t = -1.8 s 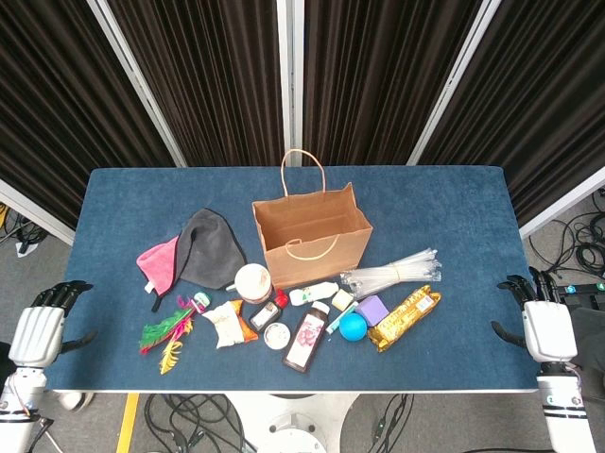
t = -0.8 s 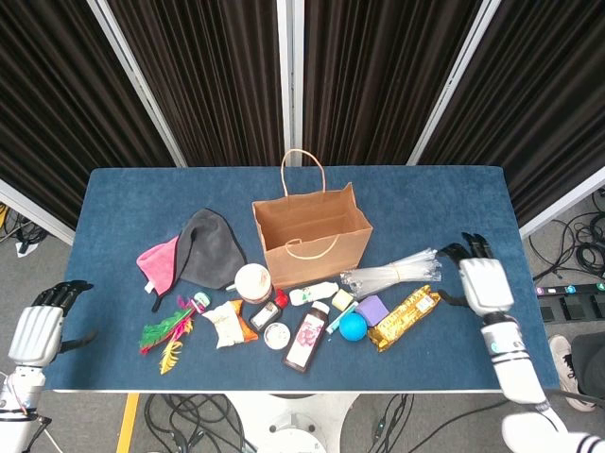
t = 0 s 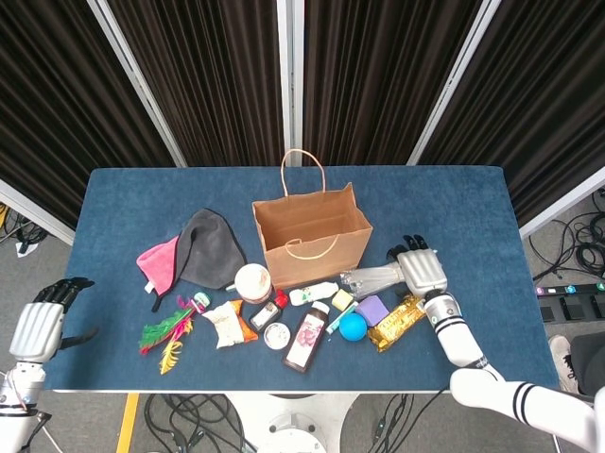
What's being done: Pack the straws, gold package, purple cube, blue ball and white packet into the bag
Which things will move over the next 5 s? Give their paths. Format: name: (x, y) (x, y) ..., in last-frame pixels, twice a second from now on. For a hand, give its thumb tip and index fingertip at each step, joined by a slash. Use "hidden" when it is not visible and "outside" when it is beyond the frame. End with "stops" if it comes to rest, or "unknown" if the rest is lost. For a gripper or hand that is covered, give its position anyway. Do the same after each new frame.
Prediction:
bundle of clear straws: (392, 274) (395, 279) (418, 256) (434, 200) (360, 197) (302, 203) (293, 212) (279, 227) stops
right robot hand: (396, 292)/(388, 255) (397, 293)/(387, 263) (416, 273)/(411, 242) (431, 218)/(439, 177) (357, 220)/(360, 175) (298, 229)/(298, 185) (296, 227)/(301, 171) (320, 225)/(332, 147) (402, 249)/(407, 183) (447, 307)/(431, 257) (420, 328)/(393, 287)

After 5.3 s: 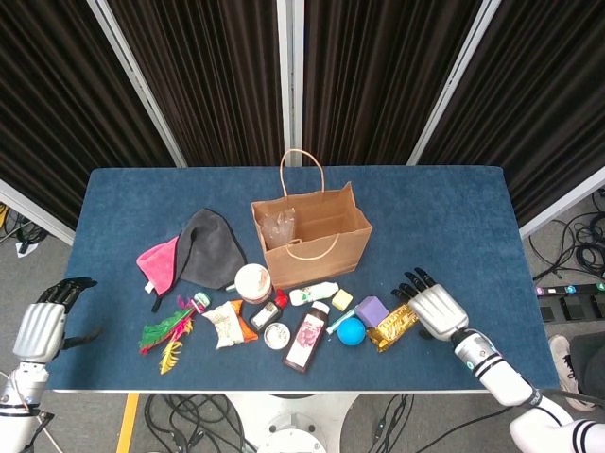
gold package: (404, 318) (404, 318) (418, 315) (437, 280) (379, 232) (316, 212) (317, 204) (317, 207) (302, 228) stops
right robot hand: (417, 331)/(392, 292) (413, 329)/(392, 295) (427, 322)/(411, 290) (451, 292)/(442, 256) (390, 250)/(389, 209) (324, 233)/(326, 192) (322, 223)/(327, 186) (324, 222)/(325, 181) (323, 226)/(326, 175) (347, 227)/(352, 174) (411, 303)/(402, 264)

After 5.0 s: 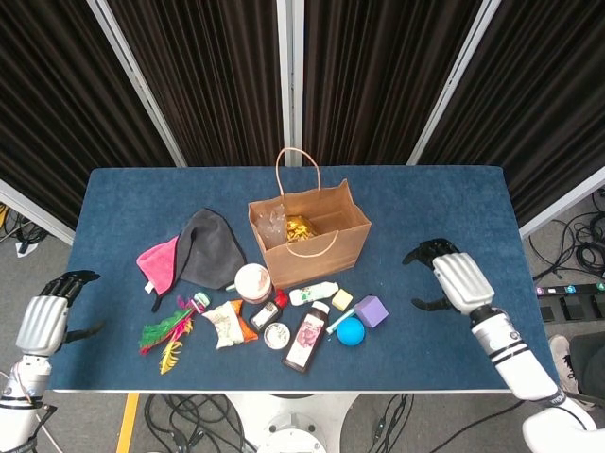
purple cube: (371, 311) (371, 311) (371, 311) (371, 308) (373, 283) (355, 230) (328, 205) hidden hidden hidden hidden
right robot hand: (412, 301)/(404, 262) (400, 326)/(374, 281) (387, 328)/(365, 291) (380, 322)/(365, 293) (383, 299)/(369, 269) (365, 250)/(352, 215) (337, 223)/(323, 186) (345, 218)/(333, 175) (376, 224)/(371, 173) (399, 319)/(390, 283) (377, 345)/(366, 311)

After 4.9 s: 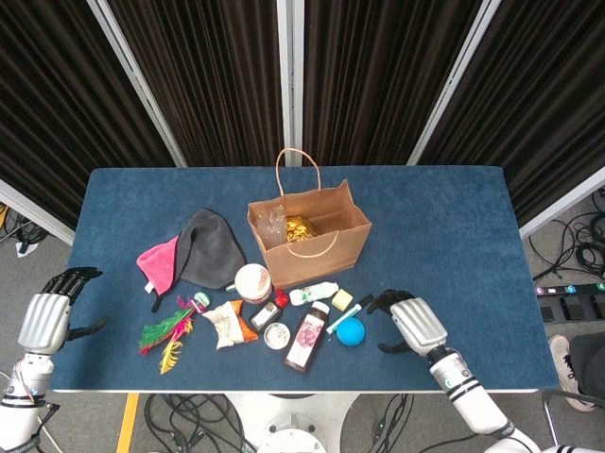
blue ball: (351, 331) (350, 331) (348, 331) (346, 332) (349, 329) (353, 330) (351, 328) (349, 320) (346, 284) (334, 221) (317, 210)
left robot hand: (106, 320)/(102, 273) (100, 317)/(95, 271) (95, 316)/(89, 270) (93, 315)/(85, 270) (92, 316)/(84, 270) (94, 317)/(87, 271) (94, 317)/(88, 272) (96, 318)/(90, 272) (100, 316)/(95, 270) (99, 313)/(94, 268) (95, 313)/(89, 268)
right robot hand: (378, 345)/(368, 310) (368, 346)/(355, 313) (360, 348)/(344, 315) (353, 348)/(337, 315) (351, 346)/(337, 315) (354, 347)/(340, 316) (352, 344)/(339, 314) (350, 336)/(337, 305) (347, 304)/(335, 268) (333, 242)/(322, 203) (316, 227)/(303, 189)

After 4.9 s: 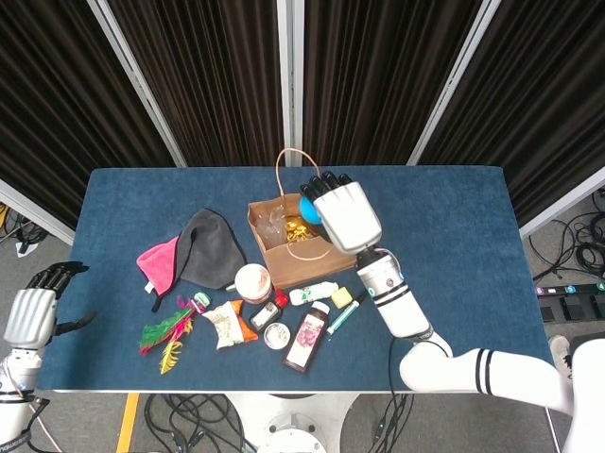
blue ball: (315, 209) (329, 223) stops
white and orange packet: (231, 324) (231, 324) (231, 324) (231, 324) (231, 324) (231, 324) (231, 324) (231, 325) (228, 328) (230, 324) (213, 286)
left robot hand: (95, 313)/(89, 268) (97, 312)/(92, 268) (112, 319)/(112, 274) (161, 339)/(160, 292) (194, 352)/(216, 312) (213, 347)/(239, 319) (219, 346)/(245, 326) (221, 345)/(245, 327) (224, 342)/(242, 328) (225, 336)/(241, 324) (206, 301)/(224, 283)
right robot hand: (315, 227)/(302, 190) (322, 225)/(310, 181) (408, 230)/(413, 193) (437, 252)/(444, 218) (445, 256)/(453, 223) (449, 253)/(457, 220) (455, 251)/(464, 219) (456, 253)/(464, 221) (455, 255)/(463, 224) (466, 261)/(476, 229) (483, 298)/(490, 272)

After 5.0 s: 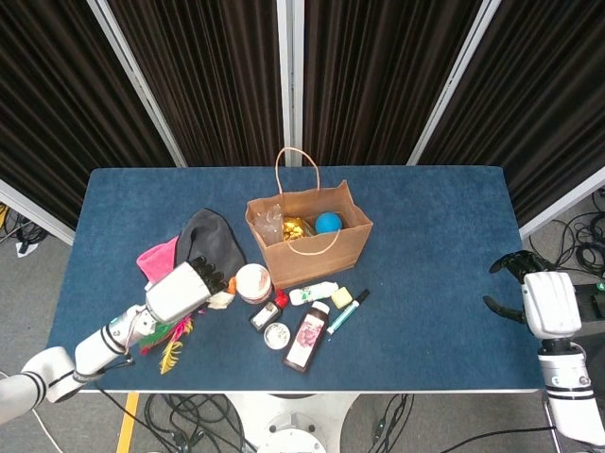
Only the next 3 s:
white and orange packet: (215, 290) (195, 239) (226, 209) (284, 209) (312, 223) (308, 237) (310, 243)
left robot hand: (207, 304)/(226, 287) (186, 254)/(202, 235) (216, 226)/(233, 204) (274, 225)/(294, 203) (308, 230)/(337, 204) (295, 209)/(328, 181) (217, 208)/(244, 170)
right robot hand: (484, 297)/(491, 271) (473, 316)/(476, 291) (465, 324)/(467, 300) (467, 324)/(469, 300) (472, 321)/(475, 297) (472, 319)/(476, 295) (475, 314)/(479, 290)

